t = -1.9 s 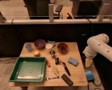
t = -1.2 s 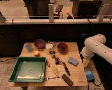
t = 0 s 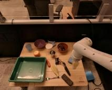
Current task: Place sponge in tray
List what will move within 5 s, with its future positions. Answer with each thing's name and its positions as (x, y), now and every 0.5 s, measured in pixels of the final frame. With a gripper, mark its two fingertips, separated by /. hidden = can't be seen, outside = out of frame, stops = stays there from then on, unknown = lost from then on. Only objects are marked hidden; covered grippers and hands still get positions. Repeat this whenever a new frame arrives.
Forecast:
robot's right gripper: (73, 67)/(71, 55) (71, 68)/(69, 55) (68, 68)/(66, 56) (65, 69)/(64, 57) (63, 69)/(62, 57) (62, 69)/(62, 58) (64, 68)/(64, 57) (64, 68)/(64, 57) (65, 67)/(65, 56) (68, 66)/(68, 55) (70, 65)/(71, 55)

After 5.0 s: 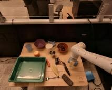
blue sponge: (73, 61) (73, 61) (73, 61) (73, 61) (73, 60) (73, 60) (72, 59) (72, 59) (71, 59) (71, 60) (70, 60)
robot's right gripper: (70, 65)/(71, 55) (71, 66)/(73, 57) (72, 65)/(73, 58) (73, 62)/(73, 60) (73, 61)/(73, 61) (74, 60)/(74, 59) (73, 60)/(74, 57) (72, 60)/(73, 56) (71, 58)/(71, 56) (69, 58)/(70, 56) (69, 57)/(69, 55)

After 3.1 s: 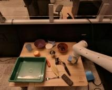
blue sponge: (72, 59) (72, 59) (71, 59) (71, 60) (70, 60) (69, 60) (69, 60) (68, 60) (67, 60) (67, 60) (66, 60)
robot's right gripper: (72, 61)/(73, 57) (71, 60)/(72, 56) (71, 59)/(71, 56) (69, 58)/(70, 56) (69, 58)/(69, 55) (67, 58)/(68, 54) (66, 59)/(67, 53) (65, 60)/(66, 54) (64, 60)/(66, 54) (64, 63)/(66, 53) (63, 64)/(65, 54)

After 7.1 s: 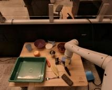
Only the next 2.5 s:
blue sponge: (66, 60) (66, 60) (66, 60) (66, 60) (65, 60) (64, 59)
robot's right gripper: (66, 65)/(65, 55) (67, 65)/(65, 55) (67, 64)/(65, 55) (66, 62)/(65, 57) (66, 59)/(66, 58) (64, 59)/(64, 58)

